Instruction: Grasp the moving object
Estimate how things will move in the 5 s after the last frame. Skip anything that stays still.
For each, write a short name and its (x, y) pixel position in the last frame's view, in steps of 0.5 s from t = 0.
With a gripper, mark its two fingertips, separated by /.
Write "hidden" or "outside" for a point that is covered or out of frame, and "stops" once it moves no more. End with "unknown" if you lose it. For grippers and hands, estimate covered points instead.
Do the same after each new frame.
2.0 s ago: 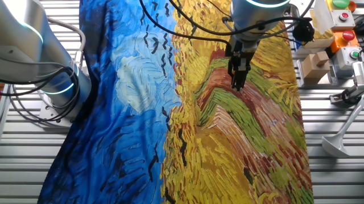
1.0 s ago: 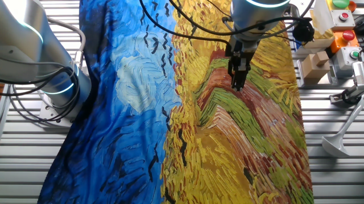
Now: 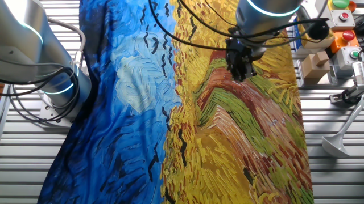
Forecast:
gripper: (229, 67)/(234, 80) (231, 73)/(232, 74) (231, 74)/(231, 74) (232, 74)/(232, 74) (234, 82)/(234, 82) (243, 93)/(243, 93) (248, 97)/(248, 97) (253, 100)/(253, 100) (253, 104)/(253, 104) (252, 108)/(252, 108) (251, 110)/(251, 110)

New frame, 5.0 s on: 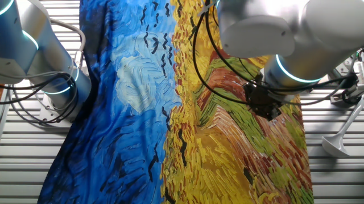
yellow octopus toy with pink hat: (208, 5) (209, 6) (210, 7) (210, 8) (212, 10) (214, 11) (214, 11) (216, 12) (217, 13) (218, 14) (219, 15)
gripper: (251, 110)/(251, 110) (251, 104)/(251, 104) (247, 87)/(247, 87) (242, 77)/(242, 77) (238, 73)/(238, 73) (237, 73)/(237, 73) (236, 70)/(236, 70) (233, 45)/(233, 45) (232, 41)/(233, 42) (232, 31)/(236, 38) (231, 17)/(236, 26)

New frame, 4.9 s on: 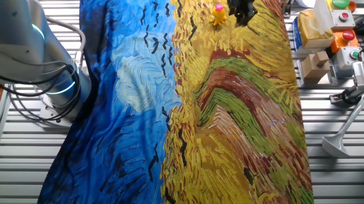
yellow octopus toy with pink hat: (218, 15) (219, 16) (221, 16) (222, 17) (223, 18) (224, 19) (225, 20) (227, 20) stops
gripper: (231, 17)/(236, 26) (232, 18)/(235, 28) (231, 22)/(235, 31) (232, 20)/(237, 34) (235, 30)/(241, 44) (234, 12)/(240, 26) (232, 9)/(238, 22) (231, 8)/(239, 20) outside/(239, 11) (230, 2)/(240, 18) (228, 5)/(238, 21)

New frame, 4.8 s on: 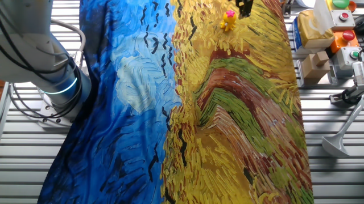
yellow octopus toy with pink hat: (229, 20) (229, 20) (229, 20) (228, 20) (229, 20) (230, 19) (230, 19) (231, 25) (232, 36) (233, 47) (234, 54)
gripper: (230, 4)/(240, 20) (227, 8)/(237, 23) (225, 12)/(236, 24) (227, 15)/(234, 22) (227, 15)/(234, 22) (229, 12)/(236, 19) (229, 15)/(237, 23) (229, 18)/(237, 26) (230, 19)/(236, 28) (234, 38)/(240, 47) (234, 48)/(242, 57)

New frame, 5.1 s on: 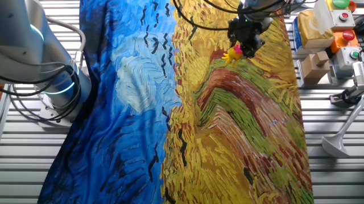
yellow octopus toy with pink hat: (234, 55) (235, 64) (233, 79) (232, 80) (232, 81) (231, 82) (231, 83) (231, 84) stops
gripper: (233, 48)/(242, 57) (235, 55)/(243, 65) (234, 71)/(241, 80) (230, 75)/(238, 84) (229, 77)/(237, 85) (229, 78)/(237, 86) (229, 78)/(237, 86) (226, 67)/(239, 80) (225, 58)/(240, 73) stops

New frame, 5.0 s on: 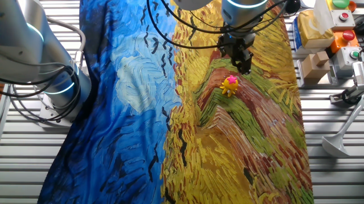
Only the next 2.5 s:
gripper: (224, 57)/(239, 73) (224, 57)/(239, 73) (224, 45)/(238, 61) (230, 50)/(235, 58) (238, 65)/(238, 65) (238, 66)/(238, 66)

